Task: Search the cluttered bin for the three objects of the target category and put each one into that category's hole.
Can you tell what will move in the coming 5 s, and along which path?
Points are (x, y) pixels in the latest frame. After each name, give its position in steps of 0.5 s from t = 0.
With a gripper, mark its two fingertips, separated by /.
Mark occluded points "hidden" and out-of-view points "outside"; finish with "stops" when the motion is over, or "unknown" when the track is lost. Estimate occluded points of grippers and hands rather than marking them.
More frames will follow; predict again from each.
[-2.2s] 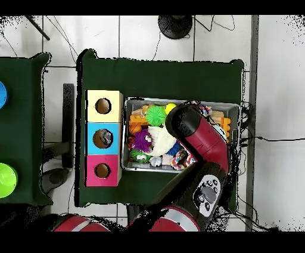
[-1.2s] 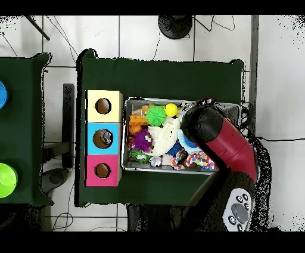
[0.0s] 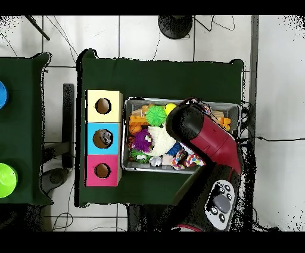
gripper: (198, 104)/(203, 113) (190, 107)/(196, 115) (188, 111)/(193, 119) (185, 110)/(191, 118) (184, 108)/(189, 116) (183, 106)/(188, 114) (185, 106)/(190, 114) (184, 106)/(189, 114) (184, 106)/(189, 114) (188, 108)/(193, 116) (189, 108)/(194, 116)

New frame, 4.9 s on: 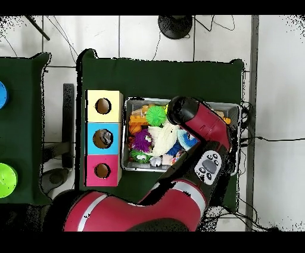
gripper: (189, 108)/(194, 116) (190, 110)/(193, 115) (192, 111)/(193, 113) (191, 110)/(192, 113) (189, 107)/(191, 109) (196, 104)/(198, 106) (201, 99)/(204, 101) (196, 98)/(199, 99) (184, 96)/(187, 97) (178, 95)/(182, 96) (163, 103)/(166, 103)

